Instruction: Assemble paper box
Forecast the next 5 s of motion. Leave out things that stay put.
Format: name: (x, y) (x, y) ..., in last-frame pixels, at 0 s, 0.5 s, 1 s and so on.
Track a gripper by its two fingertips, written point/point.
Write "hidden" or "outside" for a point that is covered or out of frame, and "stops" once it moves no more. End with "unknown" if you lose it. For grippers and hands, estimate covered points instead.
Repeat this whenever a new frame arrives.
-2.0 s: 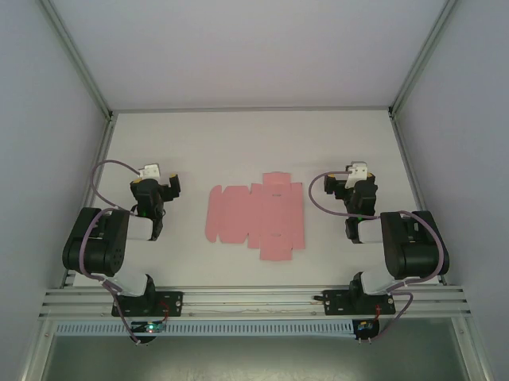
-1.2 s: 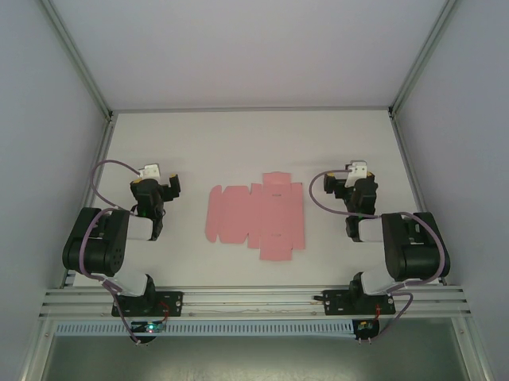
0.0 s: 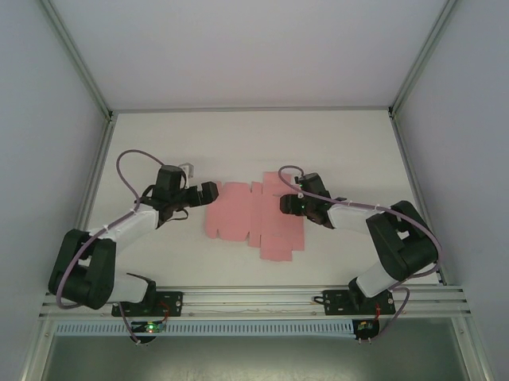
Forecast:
pink paper box blank: (258, 214) (262, 210) (262, 203) (264, 188) (261, 186) (258, 184) (257, 184) (257, 184) (256, 186) (254, 202) (259, 210)
robot's left gripper: (192, 193)/(215, 189) (218, 201)/(234, 195) (232, 188)/(232, 188) (232, 177)/(232, 178) (225, 180)/(226, 180) (224, 180)/(224, 180) (222, 182)/(222, 182) (222, 182)/(223, 183) (216, 181)/(220, 183) (171, 189)/(199, 187) (184, 187)/(211, 187)
robot's right gripper: (284, 201)/(298, 201) (286, 196)/(299, 197) (289, 189)/(304, 189) (299, 190)/(309, 186) (303, 195)/(310, 190) (301, 195)/(306, 190) (299, 188)/(307, 182) (299, 187)/(302, 183) (300, 183)/(300, 183) (288, 192)/(288, 192) (269, 179)/(269, 179)

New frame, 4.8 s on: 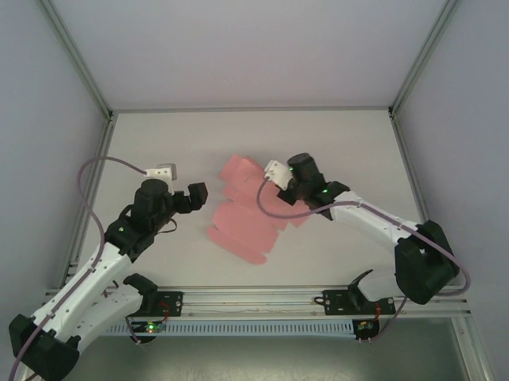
pink paper box blank: (256, 207) (263, 213) (266, 219) (266, 221) (262, 217) (255, 208) (248, 200) (251, 201) (255, 203) (259, 206) (264, 210)
robot's left gripper: (174, 186)/(202, 184) (202, 175)/(227, 184) (236, 174)/(243, 182) (244, 182)/(245, 184) (252, 179)/(253, 180) (260, 171)/(260, 171) (244, 168)/(264, 175) (206, 178)/(225, 179) (228, 186)/(231, 186) (238, 191)/(240, 192) (250, 197)/(251, 198)
robot's right gripper: (279, 179)/(279, 179) (268, 180)/(268, 180) (269, 183)/(269, 182) (271, 183)/(271, 183) (276, 182)/(276, 182) (275, 182)/(275, 182) (273, 176)/(273, 176) (277, 177)/(278, 177) stops

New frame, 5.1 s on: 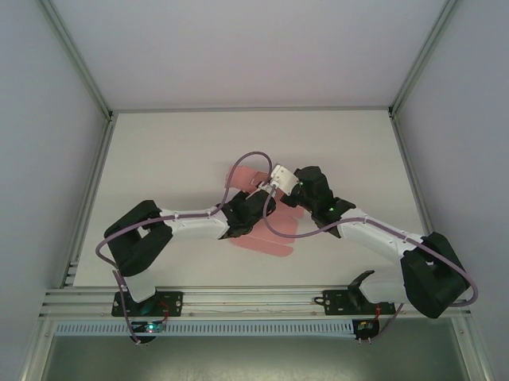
pink paper box blank: (265, 210) (259, 210) (260, 202) (262, 199) (262, 201) (268, 202) (270, 202) (261, 186) stops
robot's left gripper: (250, 197)/(252, 198) (228, 185)/(254, 201) (175, 183)/(204, 181) (173, 178)/(198, 170) (206, 166)/(223, 166) (227, 183)/(237, 186) (215, 187)/(231, 191) (212, 192)/(232, 197) (230, 189)/(231, 190) (239, 189)/(239, 189) (229, 178)/(238, 182)
robot's right gripper: (280, 177)/(280, 176) (275, 177)/(275, 177) (266, 175)/(266, 175) (262, 177)/(263, 177) (263, 177)/(264, 177) (265, 178)/(265, 178) (268, 176)/(268, 176) (280, 156)/(280, 156) (283, 161)/(283, 161) (290, 158)/(290, 157) (288, 164)/(288, 163)

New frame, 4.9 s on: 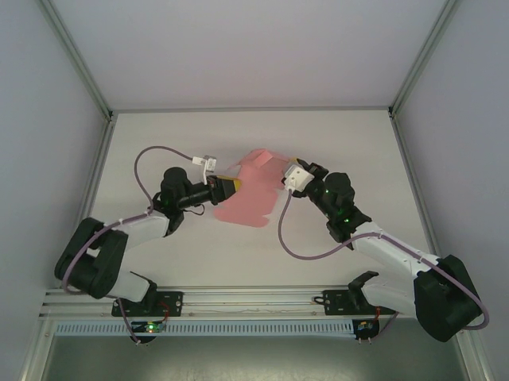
pink paper box blank: (256, 185) (262, 192) (268, 200) (274, 207) (273, 209) (273, 211) (273, 213) (271, 211) stops
robot's left gripper: (237, 180)/(240, 181) (192, 179)/(216, 181) (221, 179)/(235, 184) (240, 192)/(248, 197) (237, 201)/(245, 207) (243, 202)/(251, 209) (246, 198)/(253, 203) (247, 194)/(253, 197) (247, 189)/(248, 189) (242, 186)/(242, 186) (244, 187)/(244, 187)
robot's right gripper: (290, 160)/(290, 160) (280, 174)/(280, 174) (279, 171)/(279, 170) (277, 176)/(277, 176) (271, 184)/(271, 184) (270, 186)/(270, 186) (271, 188)/(271, 187) (270, 191)/(270, 191) (268, 191)/(268, 191) (268, 188)/(268, 188) (265, 191)/(267, 187)

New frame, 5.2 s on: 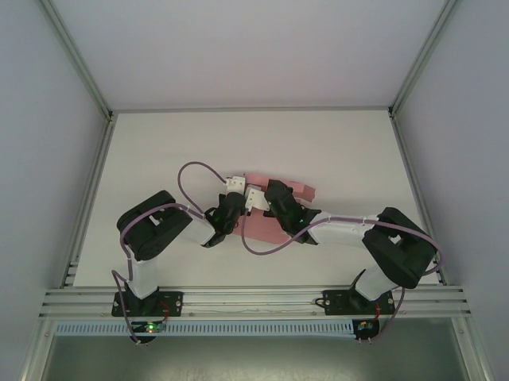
pink paper box blank: (270, 207) (270, 209) (269, 209) (269, 209) (269, 208) (269, 208) (266, 210) (262, 213) (258, 214) (255, 215) (252, 211)
robot's right gripper: (267, 190)/(269, 182) (276, 183)/(278, 177) (277, 181)/(277, 181) (278, 182)/(278, 182) (277, 183)/(277, 183) (277, 183)/(277, 183) (271, 186)/(273, 183) (262, 196)/(278, 167) (290, 184)/(320, 162) (287, 189)/(314, 168) (267, 190)/(293, 167)

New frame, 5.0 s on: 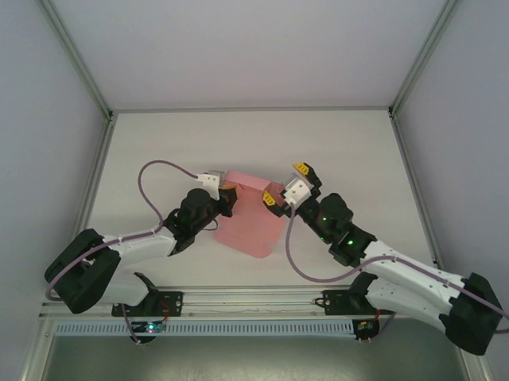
pink paper box blank: (251, 210) (253, 206) (252, 201) (251, 201) (252, 204) (248, 207) (246, 204) (243, 205) (241, 206) (242, 204) (247, 203)
robot's left gripper: (236, 187)/(236, 187) (233, 185)/(233, 185) (229, 179)/(229, 179) (228, 179)/(228, 179) (232, 184)/(232, 184) (228, 186)/(228, 186) stops
robot's right gripper: (266, 189)/(292, 166) (274, 180)/(304, 163) (297, 196)/(328, 179) (298, 193)/(327, 178) (285, 186)/(312, 169) (273, 191)/(298, 173) (313, 176)/(345, 163) (291, 176)/(305, 165) (265, 204)/(273, 186) (259, 195)/(268, 182) (261, 173)/(266, 169)

